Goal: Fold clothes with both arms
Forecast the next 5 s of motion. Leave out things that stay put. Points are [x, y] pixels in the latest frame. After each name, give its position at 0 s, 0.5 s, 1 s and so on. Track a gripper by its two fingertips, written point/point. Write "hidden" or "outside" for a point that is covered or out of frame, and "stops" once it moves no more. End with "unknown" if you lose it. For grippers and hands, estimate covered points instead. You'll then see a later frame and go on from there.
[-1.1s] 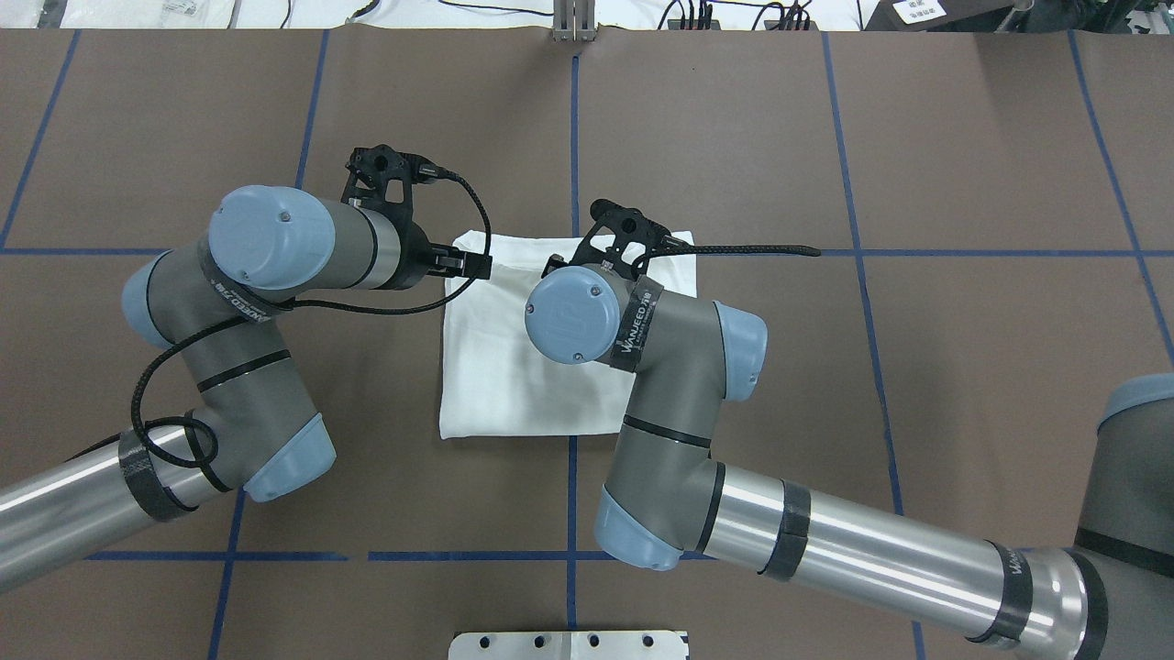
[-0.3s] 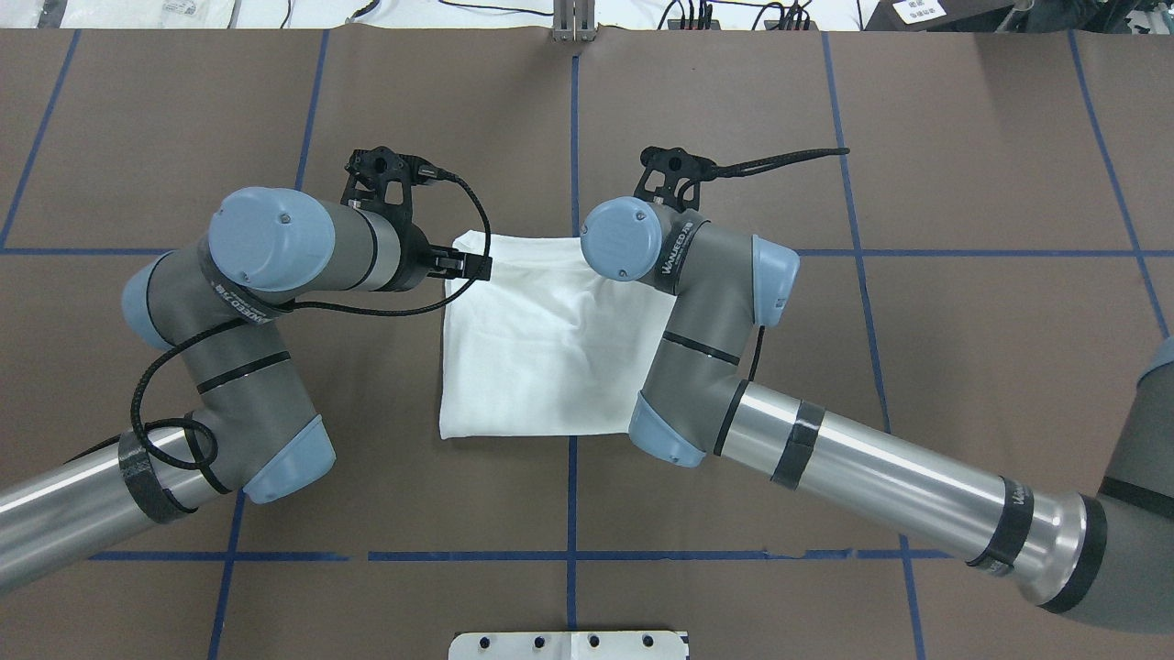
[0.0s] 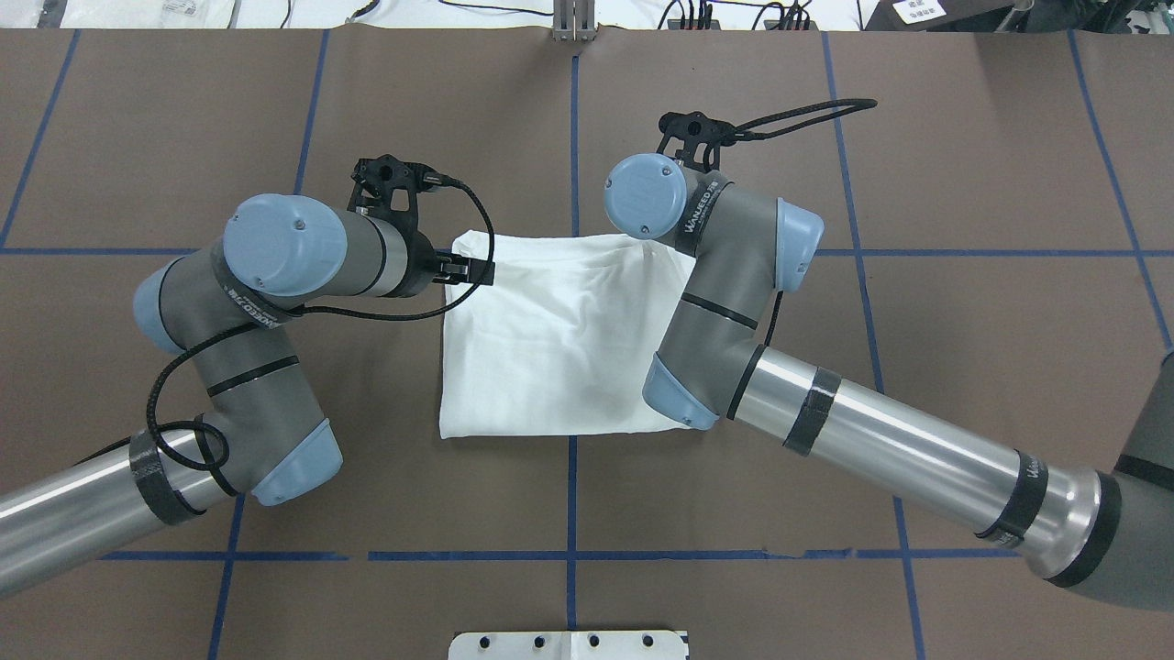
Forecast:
robot's left gripper: [423, 264]/[486, 273] [447, 273]/[510, 278] [472, 288]/[534, 294] [471, 270]/[532, 273] [421, 214]/[483, 213] [390, 181]/[455, 184] [242, 172]/[312, 197] outside outside outside outside
robot's right gripper: [671, 206]/[731, 219] [657, 195]/[721, 210] [660, 196]/[725, 210] [665, 199]/[729, 213] [667, 202]/[731, 216] [665, 204]/[731, 217] [798, 190]/[872, 195] [1086, 207]/[1168, 192] outside outside outside

